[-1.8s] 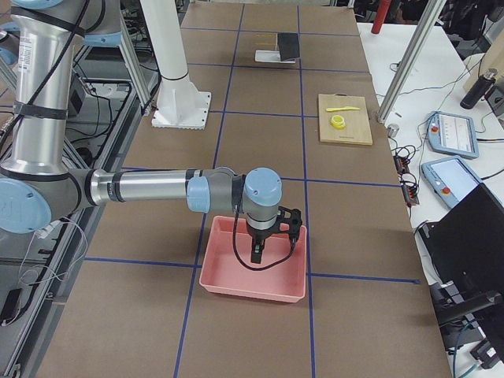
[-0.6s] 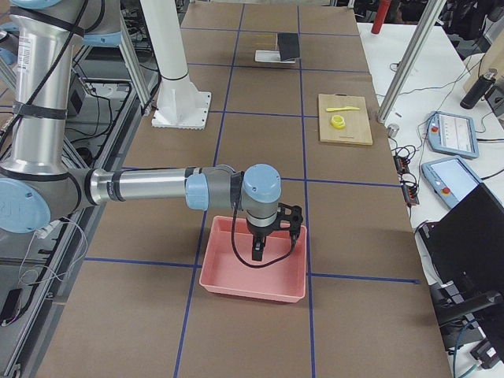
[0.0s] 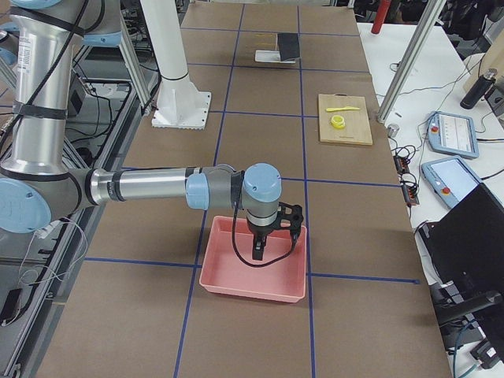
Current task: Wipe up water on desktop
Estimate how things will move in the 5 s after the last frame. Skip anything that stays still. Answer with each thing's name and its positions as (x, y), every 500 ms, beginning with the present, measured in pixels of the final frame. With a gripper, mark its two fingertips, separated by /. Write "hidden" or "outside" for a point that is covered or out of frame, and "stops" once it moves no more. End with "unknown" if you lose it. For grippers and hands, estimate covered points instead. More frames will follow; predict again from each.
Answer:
robot's left gripper: outside/(282, 2) outside/(282, 2) outside/(282, 2) outside/(283, 2) outside/(287, 1) (292, 4)/(293, 9) (291, 23)/(294, 27) (290, 32)/(293, 35) (289, 35)/(291, 38) stops
robot's right gripper: (263, 227)/(260, 255) (263, 228)/(259, 255) (263, 227)/(260, 254) (262, 226)/(258, 253) (265, 222)/(263, 249) (266, 220)/(264, 247) (270, 216)/(268, 242) (273, 213)/(271, 240) (276, 211)/(273, 238) stops

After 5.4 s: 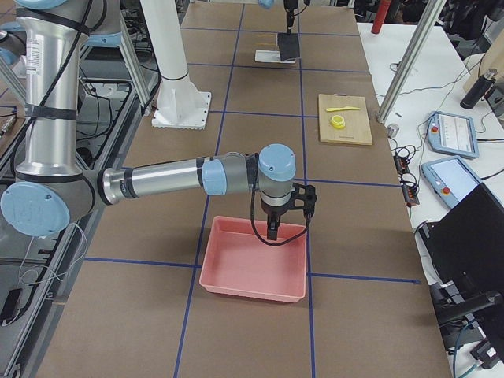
dark grey cloth: (288, 46) (288, 46) (288, 46) (288, 46) (288, 46) (289, 43) (289, 39) (292, 36) (299, 32) (304, 32) (297, 58)
robot's left gripper: (287, 39)/(287, 39) (286, 38)/(286, 39) (285, 37)/(287, 39) (286, 38)/(287, 40) (286, 38)/(287, 40) (286, 39)/(287, 40) (286, 38)/(286, 38) (290, 24)/(290, 24) (296, 13)/(297, 13) (305, 23)/(305, 23) (299, 53)/(299, 53)
robot's right gripper: (276, 209)/(273, 235) (276, 208)/(273, 234) (276, 208)/(273, 234) (276, 207)/(273, 234) (276, 207)/(273, 233) (276, 206)/(273, 232) (277, 202)/(274, 228) (277, 198)/(275, 223) (280, 172)/(282, 197) (287, 129)/(297, 150) (280, 104)/(295, 119)

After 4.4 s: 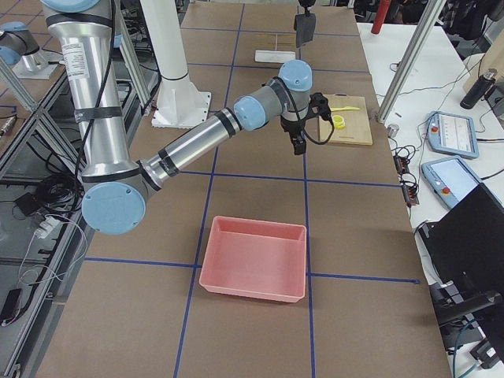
dark grey cloth: (305, 28) (298, 54) (289, 76) (277, 87) (268, 93) (267, 92) (267, 92) (267, 91) (270, 93) (282, 114) (285, 147)
robot's left gripper: (305, 20)/(305, 20) (300, 49)/(301, 49) (292, 68)/(292, 68) (278, 79)/(278, 79) (269, 83)/(269, 83) (266, 81)/(266, 82) (268, 81)/(269, 81) (270, 81)/(270, 82) (271, 78)/(275, 79) (285, 58)/(298, 58) (300, 41)/(309, 42)
robot's right gripper: (287, 134)/(296, 155) (281, 106)/(296, 122) (266, 85)/(281, 98) (255, 80)/(270, 92) (254, 80)/(269, 92) (255, 82)/(268, 93) (259, 85)/(265, 91) (261, 86)/(262, 87) (263, 87)/(264, 88) (277, 99)/(277, 100) (281, 139)/(281, 139)

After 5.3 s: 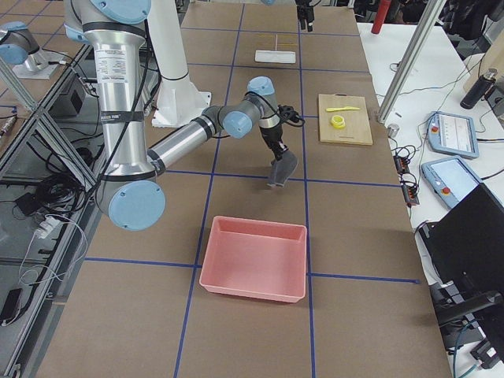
dark grey cloth: (282, 169) (279, 181) (272, 178) (265, 165) (257, 153) (263, 157) (279, 176) (283, 184) (267, 174) (256, 164) (256, 158)
robot's left gripper: (302, 35)/(308, 36) (304, 27)/(306, 33) (305, 20)/(304, 29) stops
robot's right gripper: (279, 158)/(279, 158) (276, 177)/(277, 177) (261, 171)/(262, 172) (246, 146)/(246, 147) (241, 131)/(241, 131) (269, 151)/(269, 152) (291, 176)/(292, 176) (289, 173)/(289, 174) (258, 159)/(259, 160) (238, 151)/(239, 152) (261, 146)/(261, 147)

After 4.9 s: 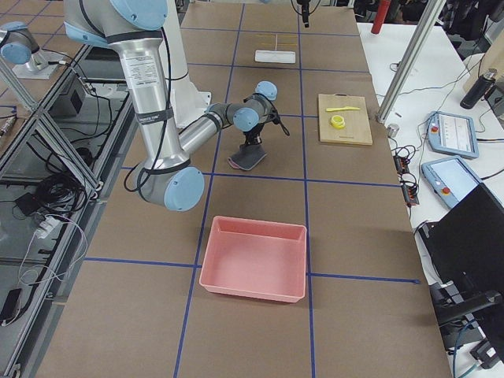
dark grey cloth: (248, 158) (275, 160) (303, 162) (330, 164) (307, 191) (282, 220) (264, 242) (255, 255) (249, 265) stops
robot's left gripper: (306, 21)/(305, 32) (307, 22)/(306, 32) (308, 21)/(307, 32) (308, 21)/(307, 31) (307, 21)/(307, 31) (307, 21)/(306, 31) (307, 21)/(306, 31) (307, 20)/(306, 31) (307, 10)/(304, 20) outside outside
robot's right gripper: (252, 144)/(253, 145) (279, 155)/(279, 156) (306, 159)/(306, 160) (332, 153)/(332, 154) (313, 189)/(314, 190) (274, 218)/(275, 219) (254, 233)/(254, 235) (252, 227)/(261, 247) (265, 225)/(278, 248) (271, 226)/(284, 250) (274, 245)/(283, 273)

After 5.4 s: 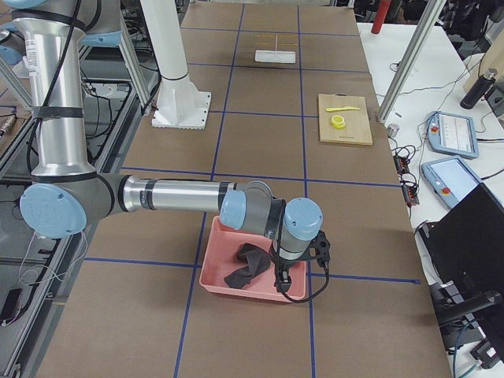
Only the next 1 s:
robot's right gripper: (274, 254)/(278, 284) (280, 251)/(281, 281) (284, 250)/(287, 280)

